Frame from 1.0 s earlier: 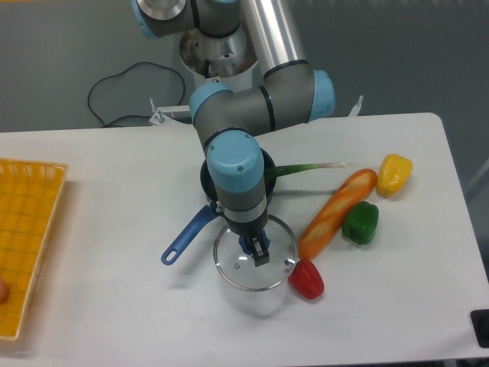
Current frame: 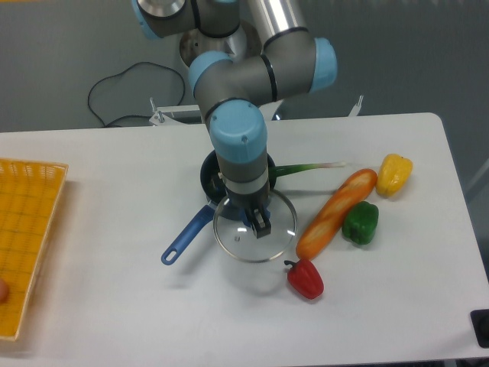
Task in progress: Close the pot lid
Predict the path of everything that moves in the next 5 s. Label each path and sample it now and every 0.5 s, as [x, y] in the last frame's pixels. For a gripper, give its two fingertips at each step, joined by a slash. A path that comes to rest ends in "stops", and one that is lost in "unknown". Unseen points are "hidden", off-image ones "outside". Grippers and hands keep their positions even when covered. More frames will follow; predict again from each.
glass pot lid with blue knob: [255, 226] [251, 200] [246, 184] [244, 174] stops
gripper: [259, 230]/[250, 209] [254, 202]/[245, 181] [249, 188]/[240, 167] [245, 178]/[237, 158] [246, 173]/[237, 154] [244, 173]/[236, 154] [243, 170]/[234, 152] [243, 172]/[234, 153] [245, 171]/[236, 153] [245, 173]/[236, 154] [243, 176]/[234, 157]

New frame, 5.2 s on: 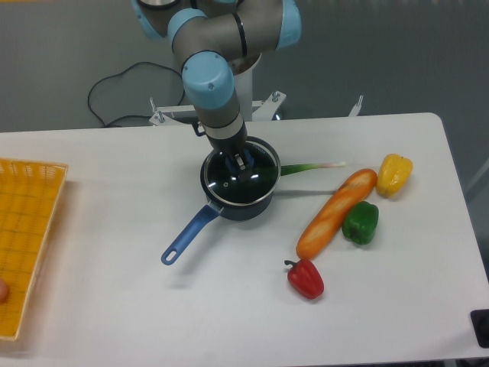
gripper: [243, 175]/[234, 157] [244, 175]/[235, 156] [244, 177]/[235, 158] [243, 178]/[233, 159] [243, 178]/[233, 158] [244, 180]/[232, 155] [245, 181]/[231, 153] [251, 187]/[235, 156] [273, 188]/[252, 158] [307, 183]/[278, 156] [338, 177]/[305, 150]

